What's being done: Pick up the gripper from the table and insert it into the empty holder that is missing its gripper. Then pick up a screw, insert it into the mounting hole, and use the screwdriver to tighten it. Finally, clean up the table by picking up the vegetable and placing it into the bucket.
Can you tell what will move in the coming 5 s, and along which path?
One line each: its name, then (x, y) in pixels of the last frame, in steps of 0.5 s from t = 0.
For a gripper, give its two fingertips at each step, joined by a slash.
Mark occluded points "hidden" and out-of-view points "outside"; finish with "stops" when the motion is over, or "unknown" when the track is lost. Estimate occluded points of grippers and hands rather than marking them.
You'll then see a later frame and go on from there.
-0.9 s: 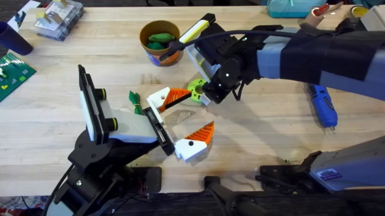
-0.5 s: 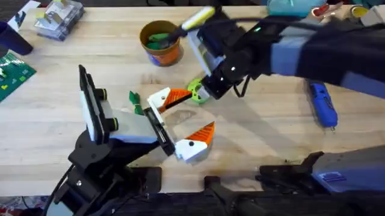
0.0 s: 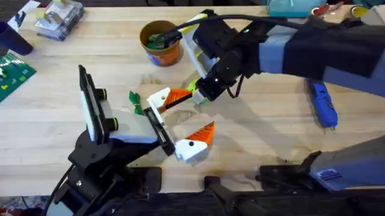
lime green ring with holes: (199, 91) (199, 91) (199, 91) (201, 90) (215, 84) (217, 85) (216, 87) (215, 92) (215, 97) stops
robot's right gripper: (199, 97)/(206, 92) (193, 100)/(199, 94) (195, 100)/(198, 97) (199, 97)/(199, 97) (213, 87)/(213, 87) (211, 69)/(211, 69) (215, 79)/(215, 79) (221, 96)/(221, 96) (222, 87)/(222, 87) (224, 58)/(224, 58) (209, 43)/(209, 43)

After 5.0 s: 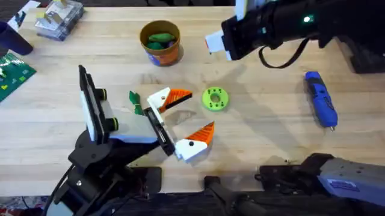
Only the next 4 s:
robot's right gripper: (209, 43)/(209, 43) (204, 35)/(204, 35) (199, 33)/(199, 33) (163, 78)/(163, 78) (154, 88)/(154, 88) (157, 92)/(157, 92) (157, 93)/(157, 93) (158, 91)/(158, 91) (160, 97)/(160, 97)

